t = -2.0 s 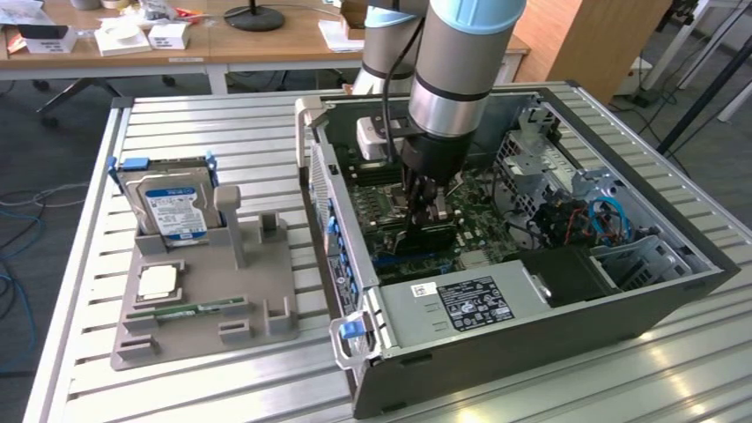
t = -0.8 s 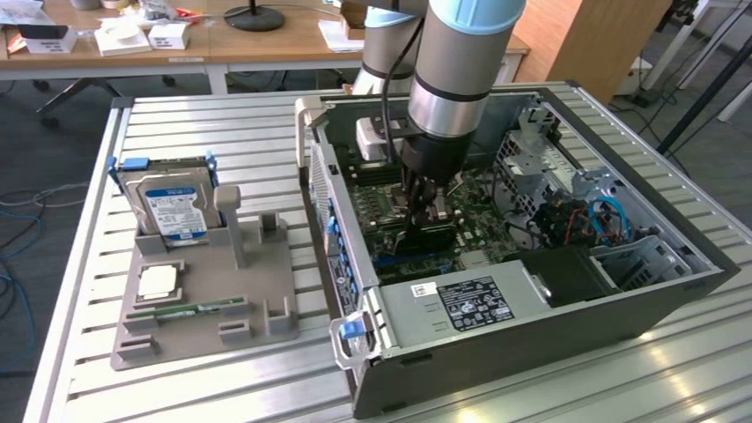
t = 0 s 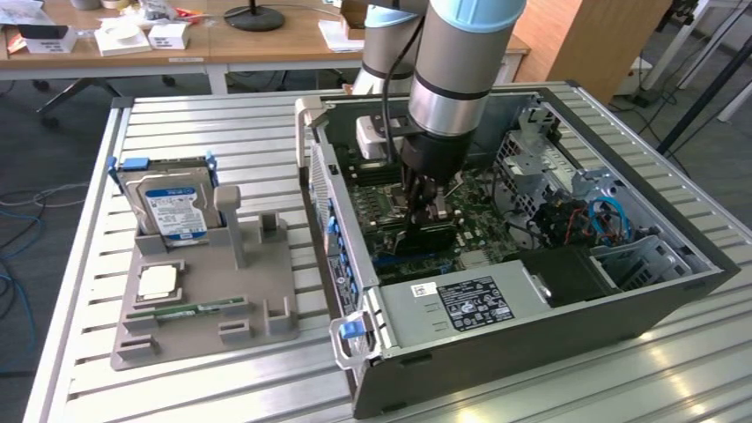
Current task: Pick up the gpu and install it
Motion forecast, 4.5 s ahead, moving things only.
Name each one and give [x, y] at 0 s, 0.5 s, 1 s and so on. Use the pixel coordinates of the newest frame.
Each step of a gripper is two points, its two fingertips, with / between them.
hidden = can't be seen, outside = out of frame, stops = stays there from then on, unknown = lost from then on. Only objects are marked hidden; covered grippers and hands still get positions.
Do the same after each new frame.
gripper: [409, 227]/[409, 227] [410, 224]/[410, 224] [411, 220]/[411, 220] [413, 214]/[413, 214] [415, 207]/[415, 207] [417, 200]/[417, 200] [419, 192]/[419, 193] [420, 188]/[420, 188] stops

